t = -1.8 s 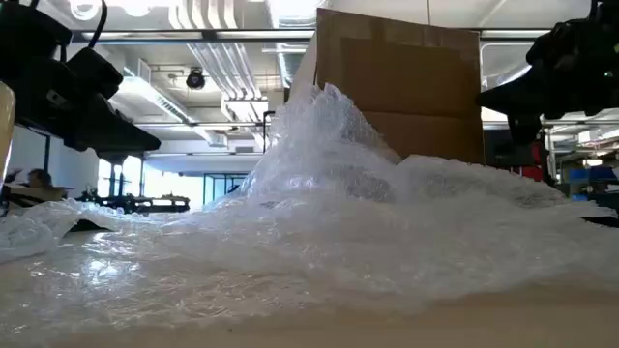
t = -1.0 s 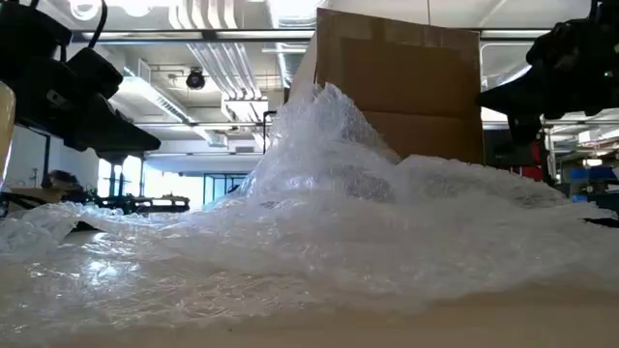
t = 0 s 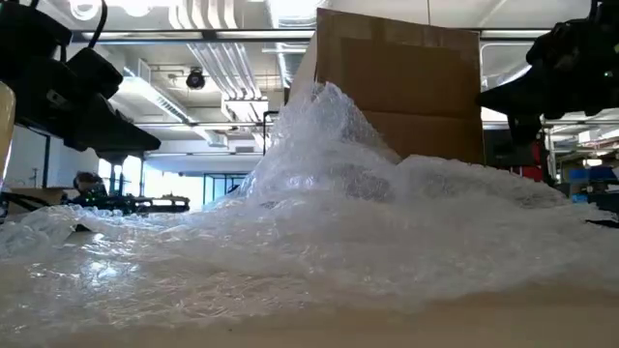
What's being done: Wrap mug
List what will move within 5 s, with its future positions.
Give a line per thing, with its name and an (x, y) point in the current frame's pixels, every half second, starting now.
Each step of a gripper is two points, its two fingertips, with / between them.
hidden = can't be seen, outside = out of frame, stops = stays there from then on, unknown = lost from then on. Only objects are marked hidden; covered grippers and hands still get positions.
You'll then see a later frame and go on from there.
clear bubble wrap sheet: (353, 201) (353, 201) (353, 201) (353, 201) (353, 201) (353, 201) (353, 201) (353, 201) (365, 199) (370, 194) (349, 176)
left gripper: (160, 144)/(120, 164) (160, 144)/(120, 164) (164, 130)/(124, 158) (171, 88)/(129, 138) (173, 64)/(132, 125) (172, 47)/(134, 116) (193, 34)/(147, 76) (230, 126)/(211, 120) (241, 181)/(228, 178) (256, 185)/(241, 185) (263, 104)/(233, 113)
right gripper: (476, 100)/(520, 146) (476, 100)/(520, 146) (476, 99)/(522, 149) (474, 99)/(525, 153) (472, 100)/(525, 151) (473, 86)/(520, 141) (489, 33)/(509, 102) (479, 66)/(504, 123) (478, 77)/(502, 129) (478, 80)/(501, 132) (480, 45)/(496, 108)

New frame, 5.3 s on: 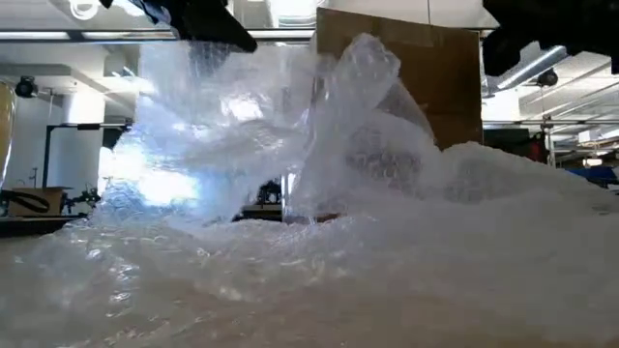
clear bubble wrap sheet: (324, 160) (326, 172) (347, 190) (344, 188) (339, 181) (334, 173) (328, 169) (322, 168) (319, 165) (317, 163) (311, 161)
left gripper: (255, 48)/(214, 68) (243, 58)/(200, 74) (237, 100)/(205, 110) (230, 147)/(218, 141) (230, 135)/(216, 131) (229, 123)/(214, 120) (218, 131)/(206, 129) (198, 152)/(191, 151) (194, 150)/(187, 149) (191, 145)/(184, 144) (173, 137)/(166, 136)
right gripper: (483, 3)/(490, 75) (449, 17)/(458, 68) (435, 56)/(439, 66) (441, 82)/(425, 66) (419, 85)/(399, 70) (397, 87)/(373, 75) (416, 115)/(393, 104) (472, 105)/(457, 96) (477, 66)/(467, 60) (464, 102)/(456, 94) (457, 58)/(451, 53)

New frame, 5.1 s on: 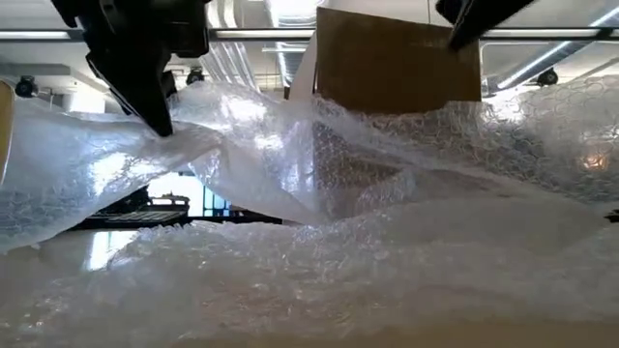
clear bubble wrap sheet: (309, 160) (300, 154) (291, 148) (291, 140) (305, 129) (297, 119) (289, 109) (280, 99) (278, 118) (303, 158) (309, 169)
left gripper: (169, 135)/(162, 134) (160, 117)/(153, 117) (151, 100)/(144, 99) (150, 80)/(141, 80) (159, 58)/(149, 58) (163, 58)/(153, 58) (167, 58)/(157, 58) (171, 58)/(161, 58) (162, 91)/(152, 92) (132, 144)/(114, 129) (132, 148)/(112, 129)
right gripper: (456, 49)/(450, 44) (461, 65)/(455, 61) (467, 81)/(460, 77) (476, 89)/(469, 85) (491, 85)/(484, 80) (495, 90)/(488, 85) (499, 94)/(492, 89) (503, 99)/(496, 94) (554, 128)/(544, 121) (585, 92)/(560, 97) (572, 71)/(532, 77)

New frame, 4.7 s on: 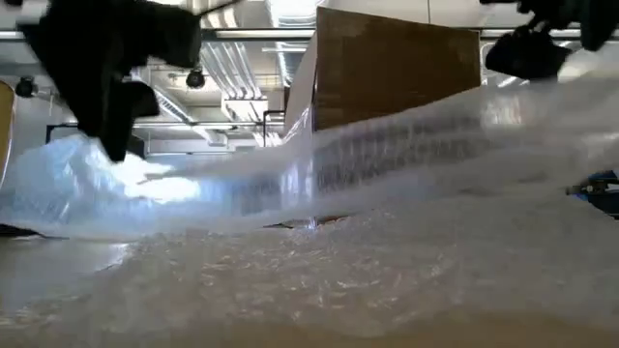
clear bubble wrap sheet: (314, 167) (306, 169) (297, 172) (295, 173) (295, 174) (298, 176) (300, 177) (300, 179) (300, 180) (300, 179) (285, 179)
blue and white patterned mug: hidden hidden hidden hidden hidden hidden (372, 64) (366, 138) (358, 166) stops
left gripper: (119, 161)/(95, 136) (141, 139)/(123, 124) (163, 117)/(152, 112) (186, 102)/(165, 101) (200, 98)/(170, 97) (203, 104)/(182, 104) (204, 107)/(190, 107) (205, 105)/(189, 103) (211, 97)/(185, 95) (217, 96)/(186, 93) (238, 77)/(194, 89)
right gripper: (592, 50)/(556, 64) (558, 85)/(517, 86) (524, 119)/(477, 109) outside outside outside (400, 24)/(416, 19) (384, 97)/(401, 91) (455, 89)/(453, 80) outside (617, 195)/(609, 186)

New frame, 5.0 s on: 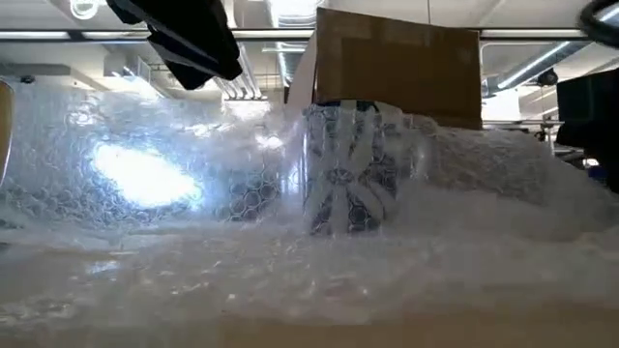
clear bubble wrap sheet: (285, 179) (285, 168) (242, 172) (240, 174) (238, 176) stops
blue and white patterned mug: (355, 167) (358, 167) (354, 168) (353, 168) (353, 168) (352, 168) (364, 161) (354, 161) (352, 164) (354, 164) (366, 159)
left gripper: (238, 77)/(194, 89) (251, 77)/(198, 87) (280, 70)/(214, 76) (302, 82)/(232, 92) (323, 95)/(250, 107) (339, 105)/(265, 120) (342, 76)/(251, 97) (357, 95)/(264, 108) (347, 103)/(265, 120) (350, 99)/(265, 115) (357, 79)/(262, 93)
right gripper: (617, 195)/(609, 186) (560, 86)/(551, 77) (370, 52)/(361, 43) (376, 50)/(368, 42) (381, 48)/(375, 42) (402, 55)/(395, 46) (380, 118)/(369, 110) (372, 121)/(364, 113) (413, 75)/(405, 68) (392, 86)/(385, 77) (384, 117)/(374, 110)

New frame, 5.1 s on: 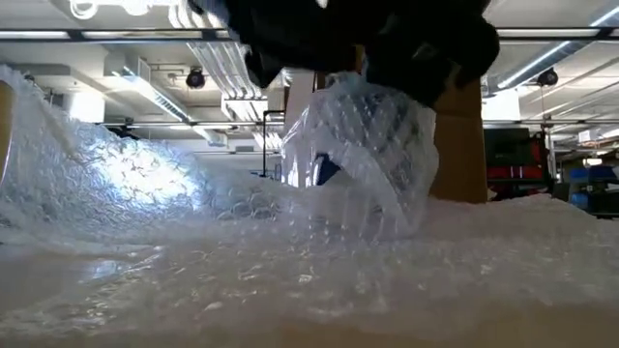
clear bubble wrap sheet: (237, 179) (229, 181) (227, 182) (226, 181) (226, 178) (227, 170) stops
blue and white patterned mug: (368, 159) (344, 161) (340, 161) (345, 164) (350, 166) (354, 165) stops
left gripper: (359, 74)/(262, 88) (335, 103)/(271, 123) (335, 107)/(273, 130) (344, 78)/(268, 106) (352, 74)/(265, 96) (332, 95)/(261, 112) (260, 65)/(215, 73) (73, 93)/(94, 94) (24, 120)/(46, 116) (3, 190)/(33, 175) (0, 220)/(24, 206)
right gripper: (382, 123)/(371, 116) (405, 91)/(398, 85) (370, 96)/(363, 90) (362, 110)/(354, 103) (368, 119)/(359, 112) (375, 110)/(366, 105) (361, 79)/(354, 74) (361, 75)/(354, 70) stops

